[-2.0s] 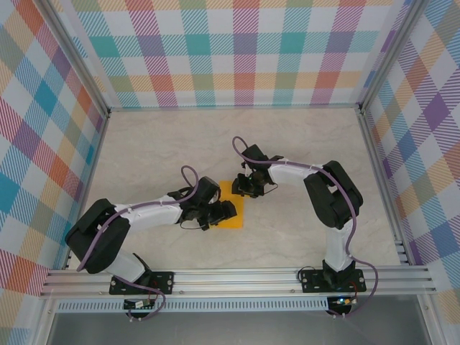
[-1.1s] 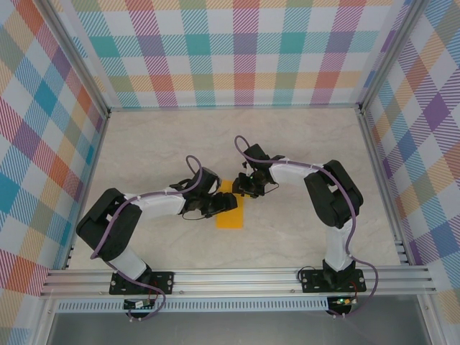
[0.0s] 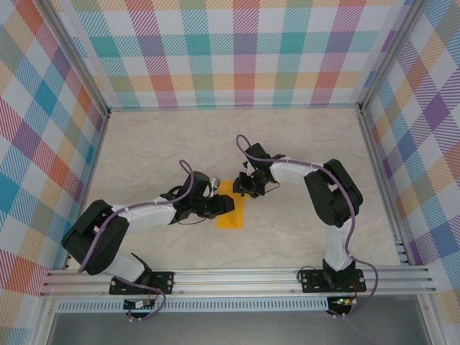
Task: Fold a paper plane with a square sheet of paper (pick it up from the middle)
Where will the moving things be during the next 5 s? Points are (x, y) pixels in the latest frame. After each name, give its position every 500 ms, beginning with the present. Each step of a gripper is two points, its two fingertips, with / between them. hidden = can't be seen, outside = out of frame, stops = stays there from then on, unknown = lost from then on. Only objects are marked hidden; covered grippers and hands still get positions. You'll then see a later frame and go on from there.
robot's left gripper: (227, 210)/(234, 207) (229, 209)/(238, 205) (230, 207)/(236, 204) (230, 208)/(235, 205) (230, 207)/(235, 204) (232, 206)/(237, 204) (234, 206)/(239, 204) stops
robot's right gripper: (235, 194)/(241, 196) (240, 194)/(247, 197) (245, 201)/(251, 204) (240, 205)/(245, 208) stops

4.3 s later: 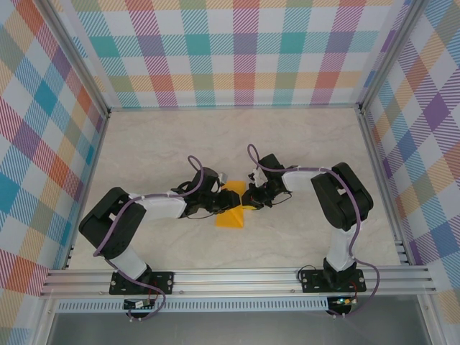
robot's left gripper: (236, 205)/(241, 203) (234, 209)/(239, 207) (234, 209)/(239, 207) (234, 211)/(238, 209) (233, 211)/(237, 210) (233, 211)/(237, 210) (232, 205)/(236, 204) (228, 207)/(231, 206) (221, 206)/(224, 205) (221, 200)/(225, 199) (224, 202)/(227, 201)

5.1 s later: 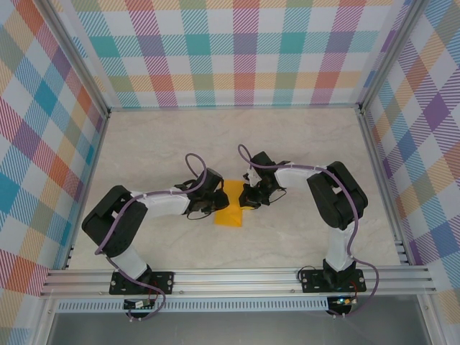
robot's left gripper: (223, 203)/(226, 202) (212, 202)/(215, 201) (227, 202)/(229, 201) (227, 208)/(228, 207) stops
robot's right gripper: (241, 208)/(242, 208) (240, 208)/(241, 208) (240, 208)/(241, 208) (240, 207)/(241, 207) (237, 214)/(239, 214) (234, 222)/(235, 222) (237, 223)/(238, 223) (237, 223)/(238, 224) (237, 225)/(239, 225) stops

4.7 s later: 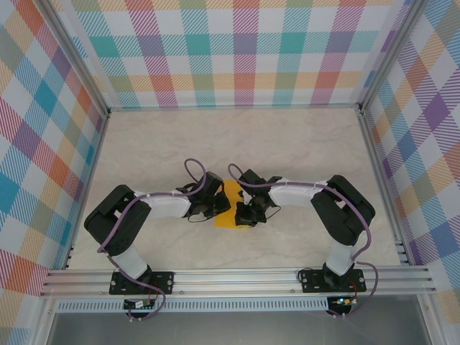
robot's right gripper: (238, 226)/(239, 227) (240, 228)/(241, 228) (237, 220)/(238, 221) (238, 224)/(239, 224) (238, 224)/(239, 224) (238, 224)/(238, 224) (238, 224)/(239, 224) (238, 224)/(239, 224) (238, 224)/(239, 224) (230, 215)/(231, 215) (229, 216)/(229, 216)

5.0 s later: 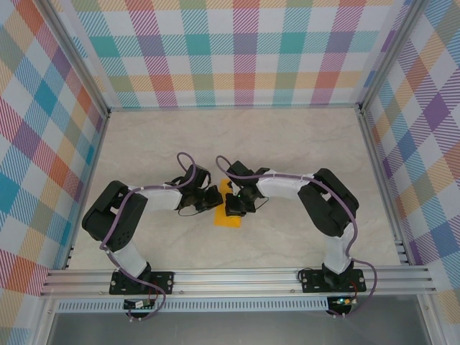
robot's left gripper: (220, 202)/(221, 202) (220, 202)/(221, 202) (221, 202)/(221, 202) (221, 202)/(221, 202) (221, 202)/(221, 202) (218, 201)/(222, 200) (204, 199)/(214, 194) (206, 207)/(215, 200) (216, 211)/(224, 206) (223, 207)/(229, 204) (225, 205)/(228, 203)
robot's right gripper: (229, 216)/(229, 216) (231, 218)/(231, 218) (237, 225)/(238, 225) (240, 226)/(241, 225) (234, 221)/(235, 221) (237, 223)/(238, 223) (233, 204)/(242, 204) (236, 204)/(241, 205) (239, 205)/(240, 205) stops

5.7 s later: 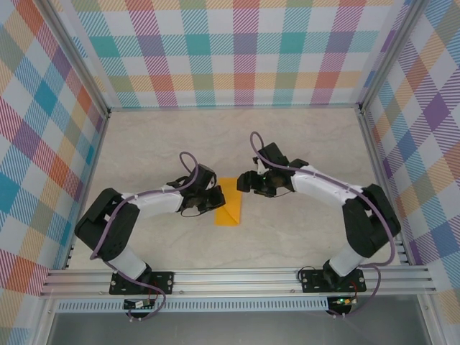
orange folded paper: (228, 201) (209, 182) (212, 184) (214, 187) (217, 190) (218, 191) (218, 191) (221, 194) (231, 203) stops
robot's left gripper: (223, 203)/(224, 203) (207, 175)/(207, 175) (199, 178)/(199, 178) (219, 192)/(219, 193) (225, 196)/(236, 199) (198, 186)/(221, 183) (165, 211)/(188, 199) (163, 214)/(186, 201) (170, 212)/(192, 200) (203, 203)/(216, 196) (223, 197)/(232, 193)
robot's right gripper: (239, 188)/(254, 192) (260, 185)/(283, 190) (269, 185)/(293, 193) (279, 188)/(302, 199) (284, 187)/(307, 200) (261, 180)/(284, 188) (205, 186)/(225, 188) (202, 195)/(221, 194) (217, 211)/(235, 205) (239, 202)/(256, 205) (244, 212)/(257, 217)

